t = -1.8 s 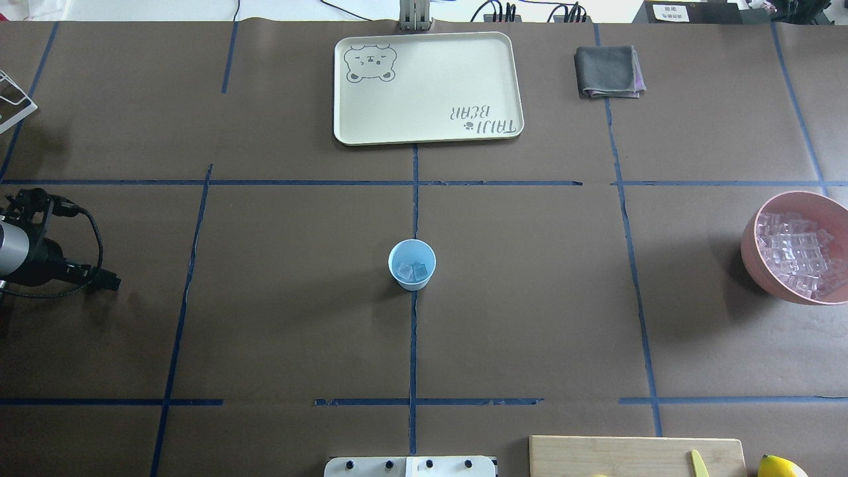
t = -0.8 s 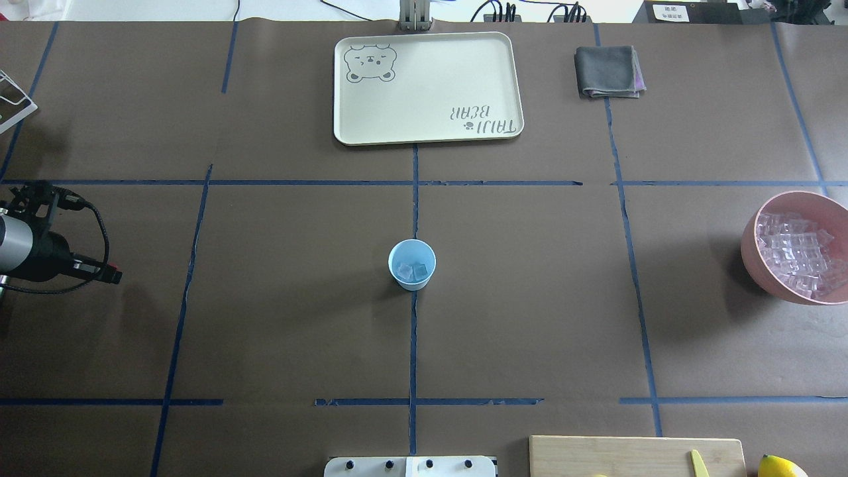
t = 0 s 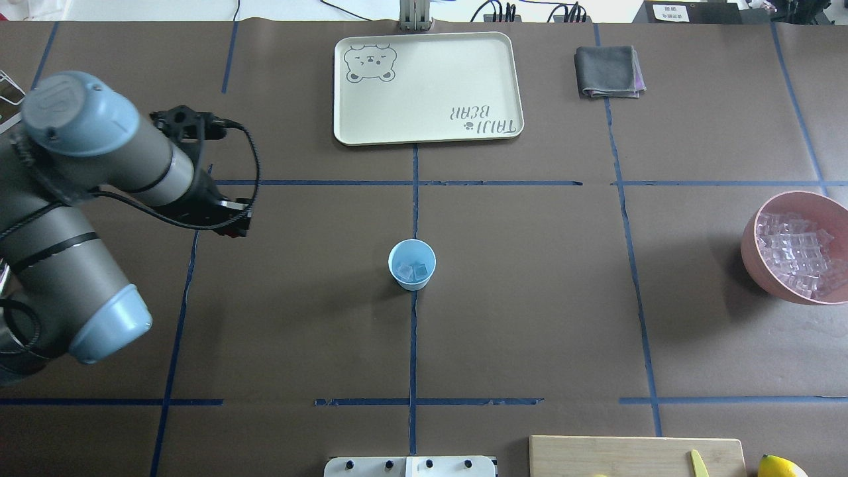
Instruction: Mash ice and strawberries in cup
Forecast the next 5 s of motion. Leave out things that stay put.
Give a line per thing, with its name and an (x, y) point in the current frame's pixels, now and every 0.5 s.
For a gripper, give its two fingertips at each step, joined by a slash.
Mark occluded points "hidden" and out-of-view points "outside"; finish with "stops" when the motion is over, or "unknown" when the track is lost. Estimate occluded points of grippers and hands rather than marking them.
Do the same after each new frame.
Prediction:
red strawberry: (240, 232) (350, 237) hidden hidden (416, 276) stops
robot's left gripper: (223, 232)/(241, 233) (350, 239)/(368, 237) (398, 259)/(417, 257) (405, 260)/(439, 255) (374, 252)/(430, 244) (264, 229)/(320, 237) (96, 188)/(149, 206) outside outside outside outside

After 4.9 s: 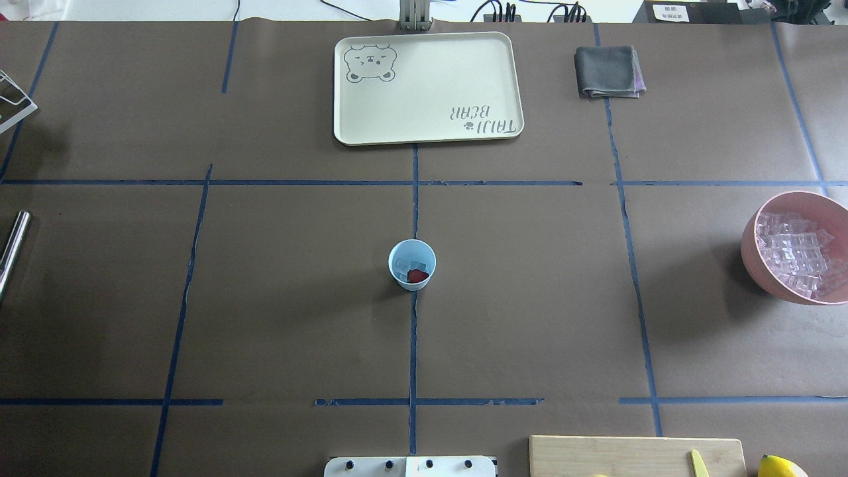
steel muddler with black tip: (8, 261) (8, 261) (8, 261) (8, 261) (8, 261) (11, 259) (25, 245) (82, 184) (135, 133) (273, 141) (363, 150)
robot's left gripper: outside outside/(10, 236) outside/(28, 248) outside/(35, 253) outside/(38, 255) (20, 245)/(37, 248) (42, 224)/(54, 227) (103, 155)/(113, 162) (184, 85)/(191, 94) (306, 106)/(313, 118) (365, 114)/(375, 129)

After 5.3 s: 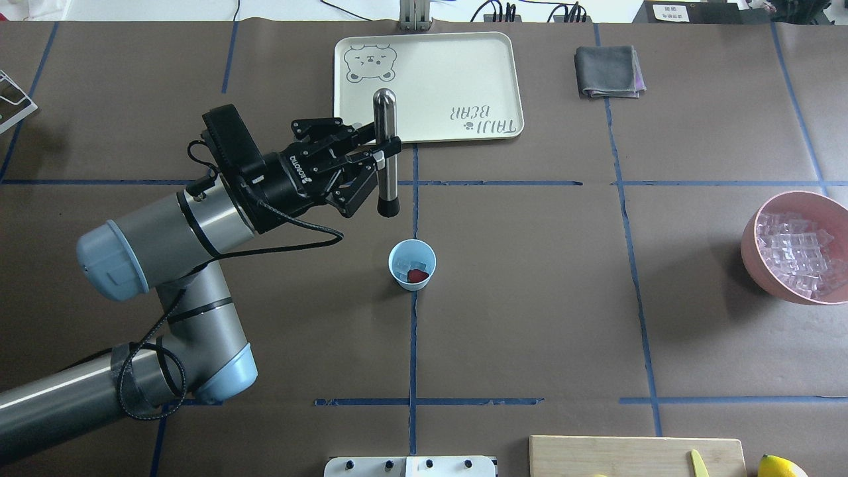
steel muddler with black tip: (387, 152) (409, 197) (412, 224) (417, 235) (419, 240) (420, 240) (427, 230) (418, 197) (395, 175) (346, 166) (291, 173)
robot's left gripper: (385, 123)/(395, 138) (413, 176)/(423, 192) (415, 203)/(425, 219) (423, 214)/(432, 230) (423, 220)/(432, 236) (424, 221)/(433, 236) (432, 206)/(442, 223) (418, 170)/(429, 186) (397, 151)/(408, 166) (360, 143)/(372, 158) (307, 151)/(316, 167)

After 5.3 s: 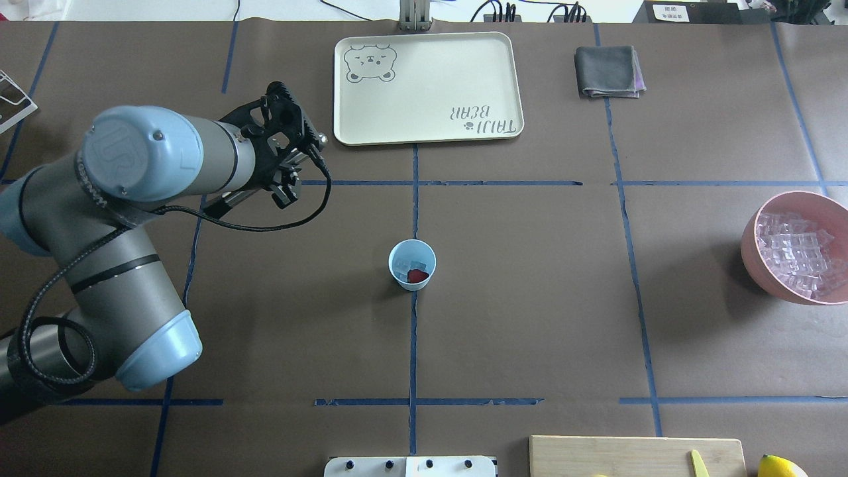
steel muddler with black tip: (265, 176) (132, 165) (7, 154) hidden hidden hidden hidden (17, 262) stops
robot's left gripper: (257, 150)/(267, 165) (136, 143)/(149, 155) (8, 161)/(24, 169) outside outside/(4, 206) (13, 232)/(28, 233) (17, 240)/(39, 243) (2, 236)/(50, 244) outside outside outside

